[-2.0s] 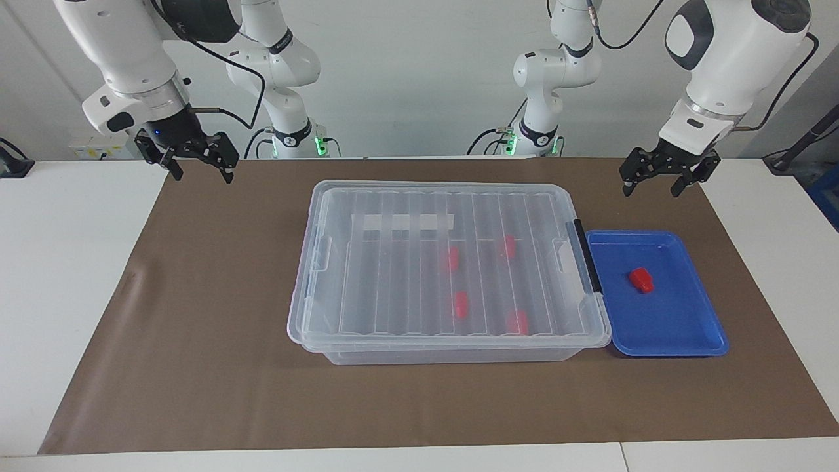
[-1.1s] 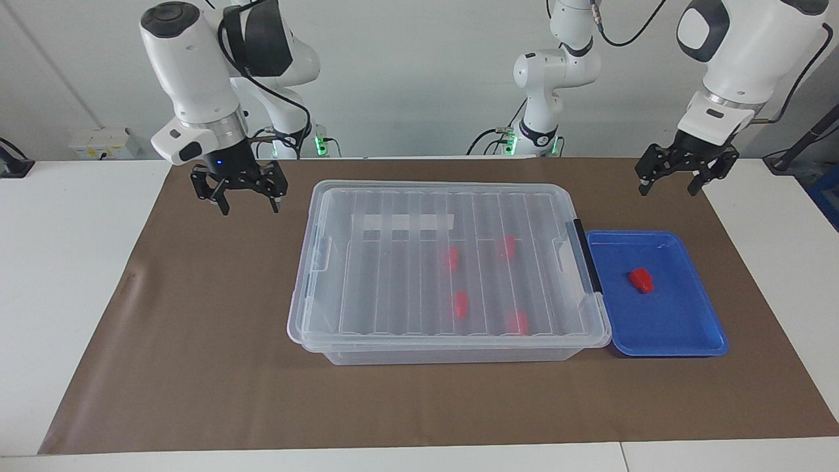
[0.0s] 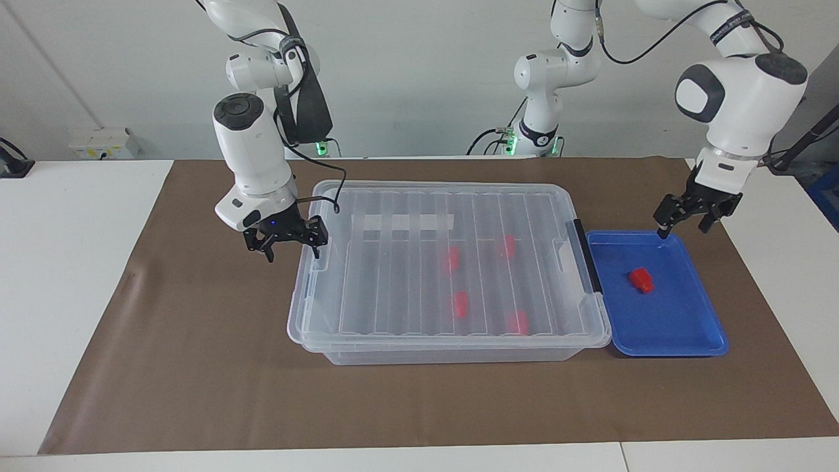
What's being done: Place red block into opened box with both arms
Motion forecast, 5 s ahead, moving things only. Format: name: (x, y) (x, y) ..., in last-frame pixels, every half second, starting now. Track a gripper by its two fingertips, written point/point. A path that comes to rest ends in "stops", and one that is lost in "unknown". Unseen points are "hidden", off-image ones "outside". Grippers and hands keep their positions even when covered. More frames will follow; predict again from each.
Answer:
clear plastic lid: (446, 260) (445, 260) (427, 261) (417, 261) (393, 262) (376, 262) (359, 262) stops
red block: (641, 279) (641, 279) (643, 281) (644, 282) (676, 257) (632, 248) (582, 262) (558, 268) (539, 277) (533, 285) (529, 293)
robot's left gripper: (666, 234)/(704, 228) (640, 274)/(671, 266) (630, 281)/(656, 272) (641, 281)/(652, 277) (670, 256)/(681, 251) (623, 250)/(630, 241) (578, 262)/(586, 254) (548, 270)/(557, 264) (529, 282)/(540, 276) (522, 295)/(533, 290) (522, 297)/(532, 292)
robot's right gripper: (273, 259)/(315, 256) (267, 261)/(309, 258) (250, 263)/(294, 261) (231, 264)/(276, 264) (214, 262)/(259, 265) (197, 261)/(243, 265) (176, 260)/(222, 265) (172, 257)/(219, 262) (164, 228)/(213, 234) (172, 178)/(219, 182) (174, 174)/(221, 178)

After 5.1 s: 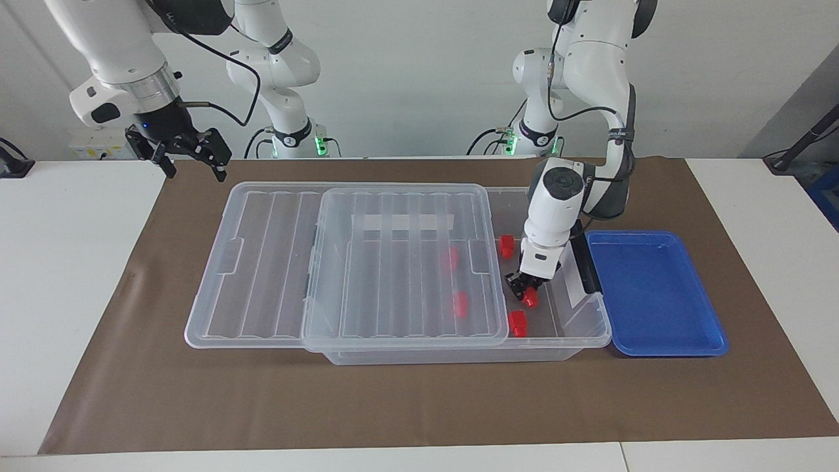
clear plastic lid: (353, 262) (353, 262) (353, 262) (353, 262) (353, 262) (353, 262) (353, 262) (362, 262) (383, 262) (407, 262) (424, 261)
robot's left gripper: (521, 297)/(533, 292) (515, 299)/(544, 285) (525, 286)/(551, 268) (549, 275)/(567, 251) (613, 228)/(634, 205) (636, 210)/(670, 195) (626, 210)/(663, 197) (628, 209)/(668, 199) stops
robot's right gripper: (174, 174)/(221, 178) (174, 174)/(221, 178) (174, 175)/(221, 178) (174, 175)/(221, 178) (183, 187)/(204, 188) (170, 234)/(170, 234) (174, 261)/(174, 261) (204, 267)/(205, 267) (232, 268)/(232, 268) (260, 268)/(260, 267) (282, 265)/(283, 265)

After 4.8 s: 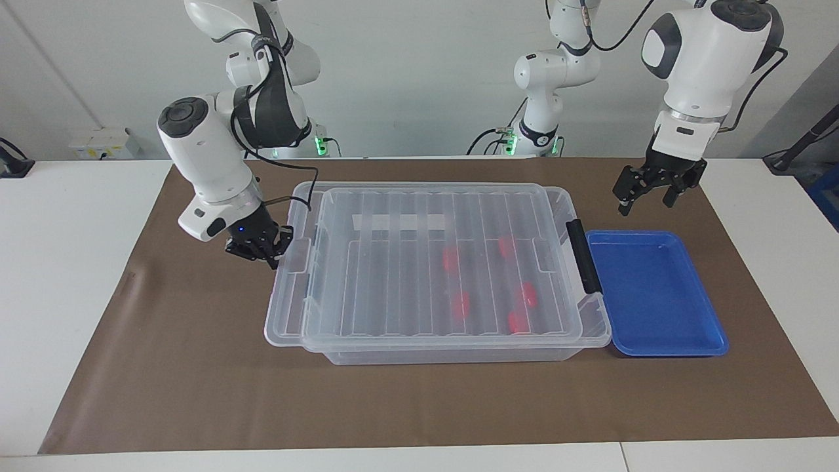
clear plastic lid: (422, 261) (428, 261) (442, 260) stops
robot's left gripper: (627, 212)/(668, 203) (625, 212)/(666, 204) (625, 212)/(667, 204) (627, 212)/(668, 203) (628, 212)/(669, 203) (629, 210)/(670, 201) (633, 194)/(675, 185) stops
robot's right gripper: (275, 266)/(275, 266) (289, 265)/(289, 265) (295, 264)/(295, 264) (296, 264)/(296, 264) (271, 265)/(291, 264) (208, 230)/(254, 230) (174, 184)/(220, 187) stops

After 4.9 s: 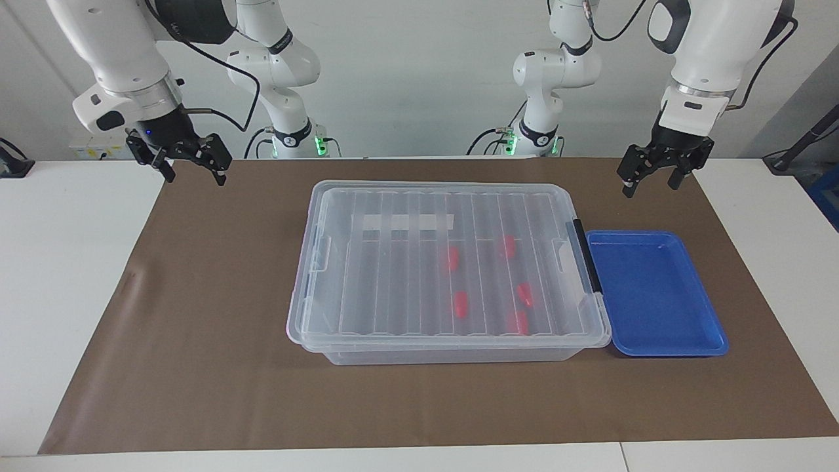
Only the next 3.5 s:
robot's left gripper: (631, 194)/(673, 185) (629, 194)/(671, 186) (618, 192)/(659, 186) (616, 191)/(657, 184) (624, 180)/(665, 173) (628, 174)/(669, 167) (633, 169)/(673, 161) (633, 168)/(674, 160)

